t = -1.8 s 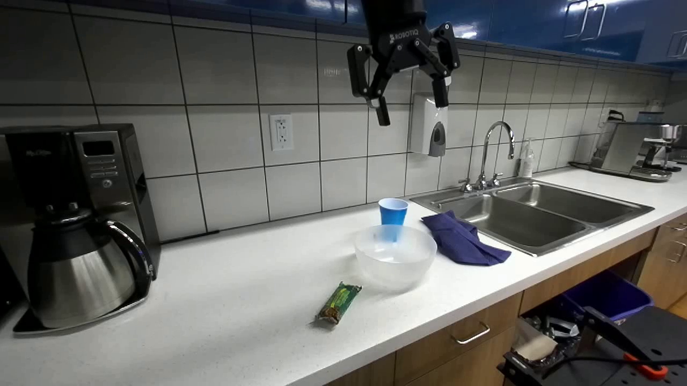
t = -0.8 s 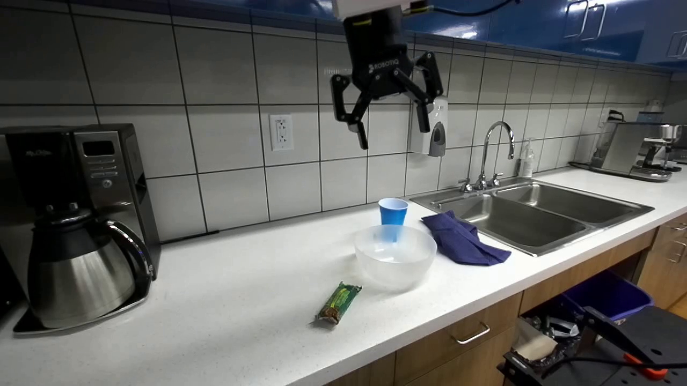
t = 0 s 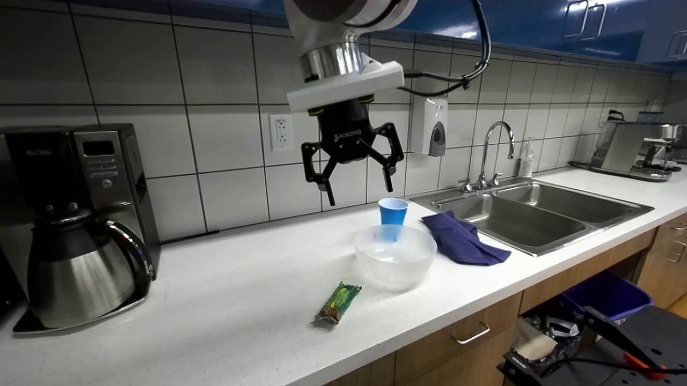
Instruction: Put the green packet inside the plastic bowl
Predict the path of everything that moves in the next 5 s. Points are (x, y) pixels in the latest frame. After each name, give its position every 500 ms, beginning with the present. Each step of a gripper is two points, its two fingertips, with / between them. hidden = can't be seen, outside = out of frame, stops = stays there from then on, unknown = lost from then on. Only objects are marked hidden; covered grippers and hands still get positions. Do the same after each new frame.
gripper: (386, 190)/(335, 203) (374, 219)/(327, 231) (367, 247)/(322, 260) (360, 259)/(317, 272) (354, 266)/(312, 276) (356, 276)/(315, 285) (357, 284)/(316, 293) (354, 291)/(314, 298) (355, 296)/(316, 302) (347, 301)/(321, 305) (341, 301)/(324, 303)

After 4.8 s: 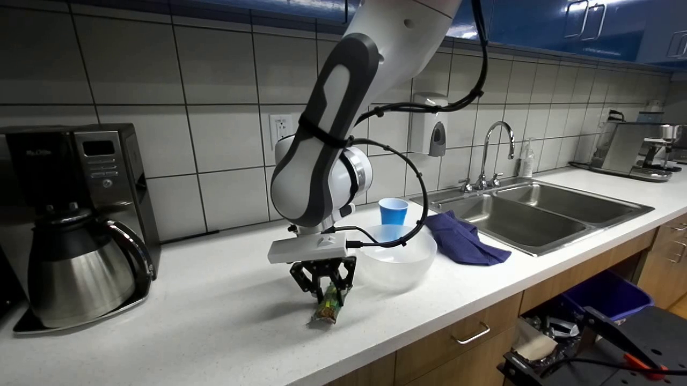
green snack packet: (331, 303) (327, 288) (313, 256) (326, 236) (354, 232) (389, 229) (400, 232) (407, 237) (400, 264) (398, 271) (398, 271)
gripper: (341, 302)/(323, 304) (337, 291)/(320, 292) (324, 256)/(306, 258) (336, 235)/(318, 236) (365, 232)/(347, 232) (399, 231)/(382, 230) (416, 230)/(399, 229) (416, 238)/(400, 238) (418, 236)/(388, 236) (414, 228)/(377, 228) (393, 209)/(352, 212)

